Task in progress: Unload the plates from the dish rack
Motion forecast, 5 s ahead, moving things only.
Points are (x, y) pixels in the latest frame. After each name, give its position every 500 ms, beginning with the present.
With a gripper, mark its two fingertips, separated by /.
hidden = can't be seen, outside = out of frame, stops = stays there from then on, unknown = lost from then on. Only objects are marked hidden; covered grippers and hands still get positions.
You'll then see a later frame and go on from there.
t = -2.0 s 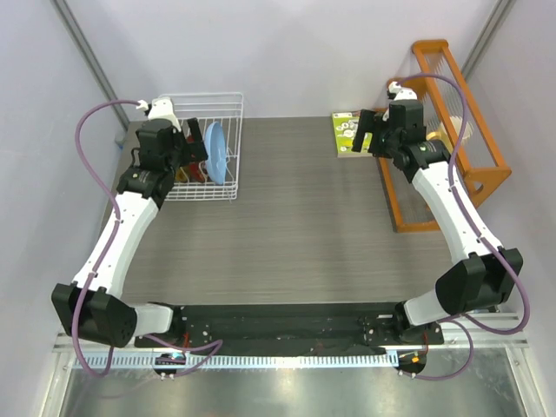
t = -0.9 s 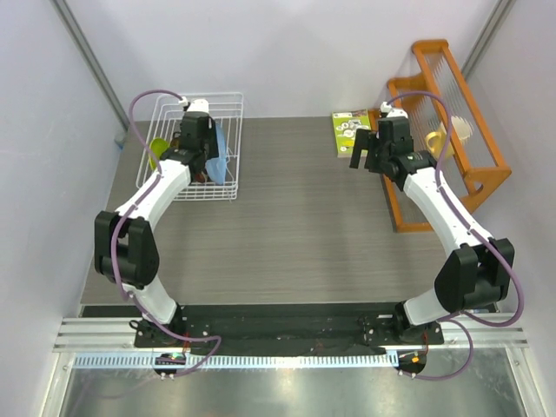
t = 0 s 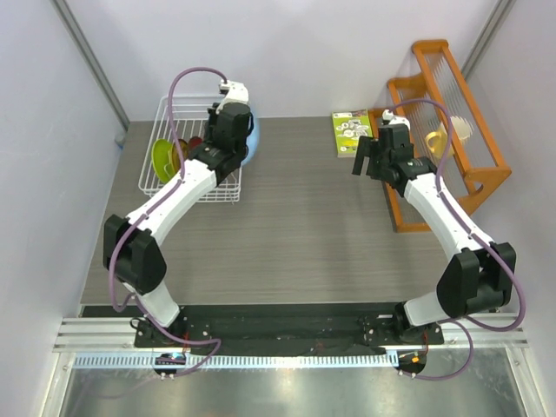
light blue plate: (245, 139) (256, 144) (274, 162) (284, 171) (292, 179) (304, 199) stops
red floral plate: (198, 159) (198, 159) (198, 159) (198, 159) (198, 159) (198, 159) (199, 160) (200, 160) (201, 159) (197, 155) (212, 142)
robot's left gripper: (208, 125)/(209, 125) (227, 140)/(227, 140) (253, 163)/(253, 163) (252, 166)/(252, 166) (225, 170)/(256, 166) (181, 170)/(212, 162) (181, 173)/(208, 165) (188, 161)/(204, 156) (192, 162)/(193, 162) (185, 154)/(186, 154) (192, 140)/(193, 140)
robot's right gripper: (358, 167)/(387, 172) (321, 165)/(344, 169) (301, 171)/(321, 175) (309, 181)/(315, 182) (322, 183)/(322, 183) (334, 201)/(334, 201) (333, 201)/(350, 205) (347, 185)/(367, 189) (348, 188)/(368, 191) (348, 188)/(368, 192) (328, 173)/(347, 176)

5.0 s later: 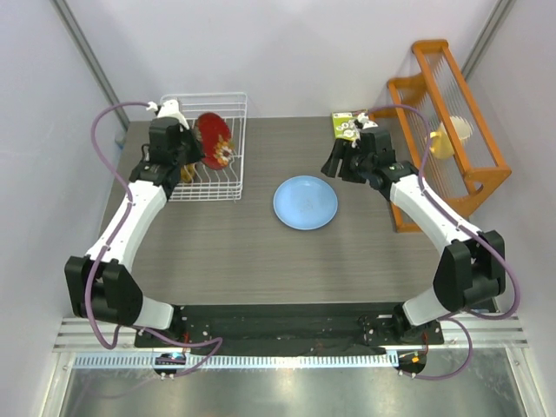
red floral plate: (214, 141) (265, 162) (284, 167) (309, 174) (312, 192) (306, 196) stops
yellow patterned plate: (183, 160) hidden (183, 160) (183, 160) hidden hidden hidden hidden (183, 160) (185, 159) (180, 146)
robot's left gripper: (202, 146)/(202, 145) (251, 167)/(252, 167) (269, 173)/(270, 173) (244, 169)/(261, 164) (184, 160)/(212, 154) (175, 169)/(203, 162) (173, 171)/(200, 164) (170, 171)/(197, 164) (168, 161)/(190, 154) (177, 160)/(179, 160) (169, 151)/(169, 151)
robot's right gripper: (323, 170)/(341, 173) (302, 170)/(316, 174) (301, 171)/(301, 172) (326, 177)/(326, 177) (329, 194)/(329, 194) (316, 194)/(324, 199) (318, 194)/(333, 199) (323, 200)/(340, 203) (332, 182)/(351, 184) (334, 188)/(352, 190) (335, 191)/(353, 193)

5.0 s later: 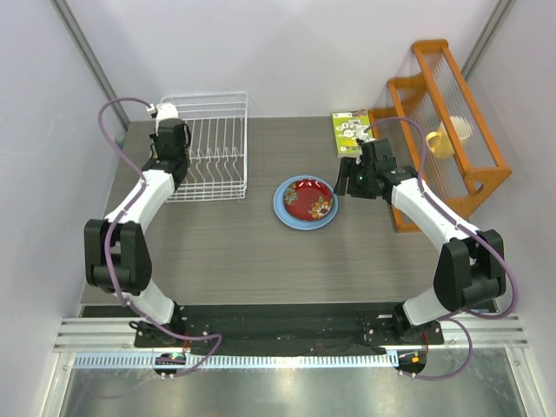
yellow patterned plate: (179, 144) (204, 142) (254, 167) (288, 177) (299, 182) (313, 195) (309, 199) stops
robot's left gripper: (168, 148)/(168, 148) (188, 144)/(188, 144) (241, 172)/(241, 172) (272, 179)/(272, 179) (248, 182)/(265, 176) (181, 171)/(211, 163) (163, 180)/(194, 173) (146, 168)/(176, 159) (143, 165)/(168, 156) (154, 161)/(159, 159) (157, 161)/(157, 161)
robot's right gripper: (335, 191)/(353, 193) (330, 184)/(348, 186) (307, 171)/(321, 174) (302, 174)/(306, 176) (321, 178)/(321, 178) (331, 193)/(331, 193) (318, 195)/(329, 201) (332, 187)/(349, 191) (340, 185)/(358, 188) (342, 190)/(356, 192) (344, 194)/(358, 196)

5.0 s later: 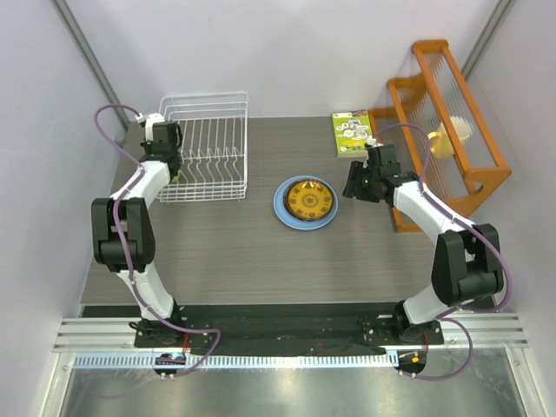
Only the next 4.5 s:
lime green plate: (168, 159) (157, 122) (222, 161) (273, 173) (293, 183) (306, 188) (313, 195) stops
robot's left gripper: (157, 161)/(157, 161) (144, 134)/(144, 134) (207, 168)/(207, 168) (256, 178)/(256, 178) (269, 184)/(269, 183) (240, 188)/(262, 182) (186, 187)/(217, 179) (179, 189)/(209, 180) stops
robot's right gripper: (344, 194)/(358, 196) (346, 191)/(361, 194) (328, 174)/(343, 177) (313, 168)/(325, 171) (309, 179)/(309, 179) (331, 185)/(331, 185) (332, 193)/(332, 193) (322, 192)/(336, 196) (342, 182)/(370, 184) (371, 202)/(401, 206)

